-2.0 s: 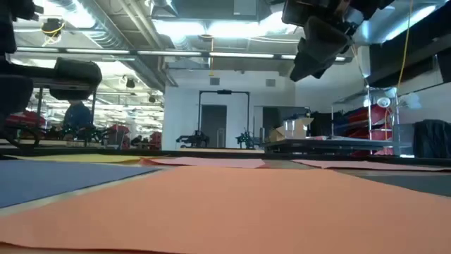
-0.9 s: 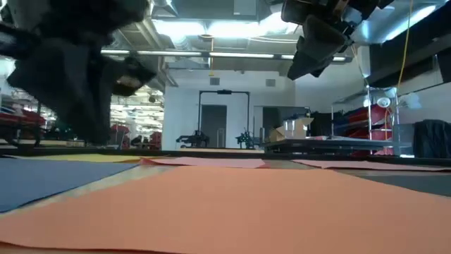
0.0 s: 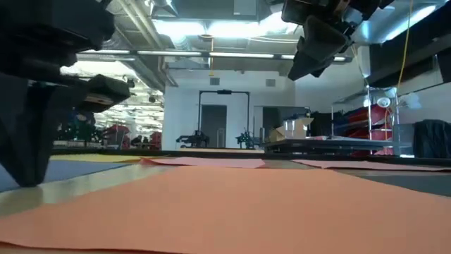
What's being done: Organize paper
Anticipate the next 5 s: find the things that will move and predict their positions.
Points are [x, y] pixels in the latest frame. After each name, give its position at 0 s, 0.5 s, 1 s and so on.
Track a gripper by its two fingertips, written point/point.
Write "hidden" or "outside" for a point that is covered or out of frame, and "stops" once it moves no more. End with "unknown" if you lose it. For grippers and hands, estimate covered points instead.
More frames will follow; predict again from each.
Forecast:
pink paper: [366, 165] [366, 165] [366, 165] [366, 165] [366, 165] [366, 165] [366, 165] [366, 165] [366, 165] [354, 162] [317, 150]
left gripper: [25, 186]/[35, 186] [7, 178]/[20, 176] [0, 176]/[1, 174] [1, 171]/[5, 169] [1, 166]/[8, 165] [58, 176]/[68, 174] [42, 171]/[50, 169] [175, 73]/[179, 68] [189, 90]/[192, 84] [198, 94]/[201, 88] [188, 94]/[190, 88]
right gripper: [288, 76]/[292, 80] [288, 76]/[292, 80] [290, 78]/[294, 81] [289, 78]/[293, 82] [289, 79]/[293, 82] [286, 80]/[290, 84] [314, 105]/[318, 108] [338, 160]/[342, 162] [331, 167]/[335, 167] [318, 155]/[322, 156] [280, 121]/[283, 122]

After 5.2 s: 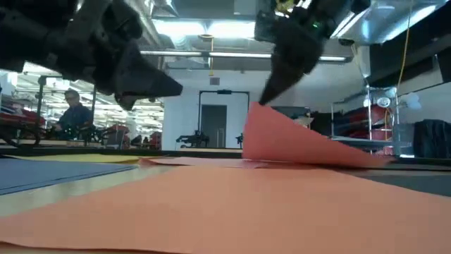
pink paper: [298, 143] [276, 140] [247, 141] [229, 143] [224, 142] [219, 144] [214, 146] [212, 151] [212, 158] [211, 162] [211, 162]
left gripper: [180, 95]/[182, 88] [170, 111]/[172, 104] [167, 112]/[170, 106] [167, 113]/[169, 107] [168, 113]/[170, 108] [168, 116]/[169, 110] [168, 118]/[169, 113] [170, 121]/[171, 115] [173, 124]/[175, 118] stops
right gripper: [259, 103]/[263, 105] [224, 98]/[228, 101] [194, 103]/[197, 106] [175, 105]/[179, 108] [172, 102]/[176, 105] [170, 105]/[173, 109] [167, 109]/[170, 112] [164, 109]/[167, 113] [161, 109]/[165, 113] [173, 116]/[176, 119] [206, 135]/[210, 137]

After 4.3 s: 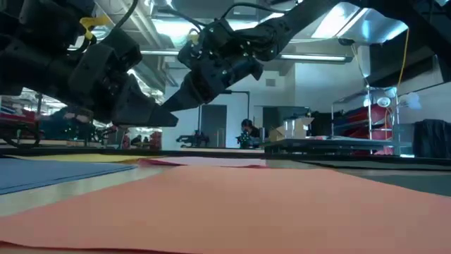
right gripper: [159, 108]/[163, 112] [193, 127]/[197, 130] [227, 147]/[231, 148] [255, 162]/[259, 162] [260, 159]/[265, 159] [266, 156]/[271, 156] [346, 167]/[353, 167] [426, 179]/[434, 179] [431, 179]/[439, 179] [404, 164]/[410, 164] [354, 139]/[358, 141]

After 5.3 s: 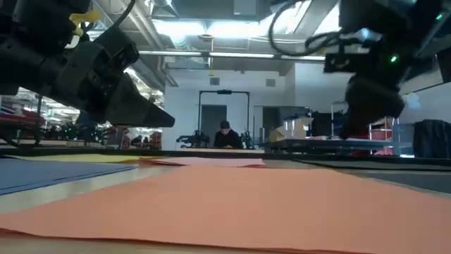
black paper: [377, 166] [377, 166] [375, 162] [374, 158] [387, 154] [404, 149] [422, 145] [418, 156] [409, 170] [405, 176] [408, 176]
right gripper: [340, 137]/[345, 139] [339, 166]/[345, 167] [339, 157]/[345, 159] [340, 146]/[346, 147] [366, 122]/[372, 122] [398, 94]/[404, 94] [430, 66]/[437, 66] [410, 89]/[416, 89] [376, 125]/[382, 125] [375, 162]/[381, 162] [412, 170]/[418, 170]

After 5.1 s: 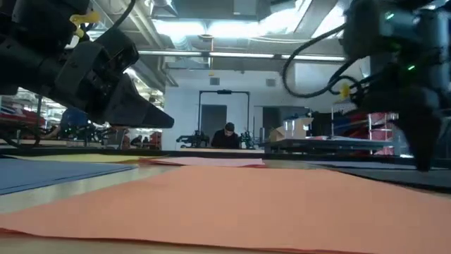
left gripper: [172, 127]/[174, 121] [172, 128]/[174, 121] [171, 130]/[173, 124] [169, 133]/[172, 127] stops
right gripper: [420, 171]/[426, 171] [384, 150]/[390, 150] [368, 162]/[373, 162] [360, 172]/[365, 172] [378, 173]/[384, 173] [390, 162]/[397, 162] outside outside outside [441, 146]/[449, 146] [409, 138]/[416, 139]

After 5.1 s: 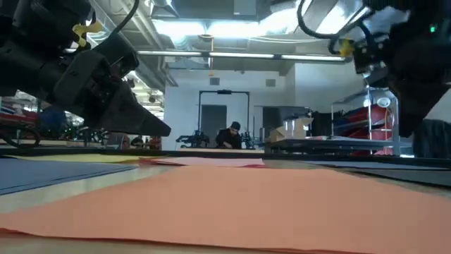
black paper: [413, 176] [413, 176] [413, 176] [414, 176] [416, 177] [420, 178] stops
right gripper: [401, 136]/[407, 137] [405, 159]/[411, 159] [408, 170]/[414, 170] [410, 171]/[416, 171] [416, 172]/[422, 172] [428, 173]/[435, 173] [434, 171]/[440, 171] [393, 170]/[398, 170] [351, 168]/[356, 168] [342, 164]/[347, 164] [341, 158]/[346, 158]

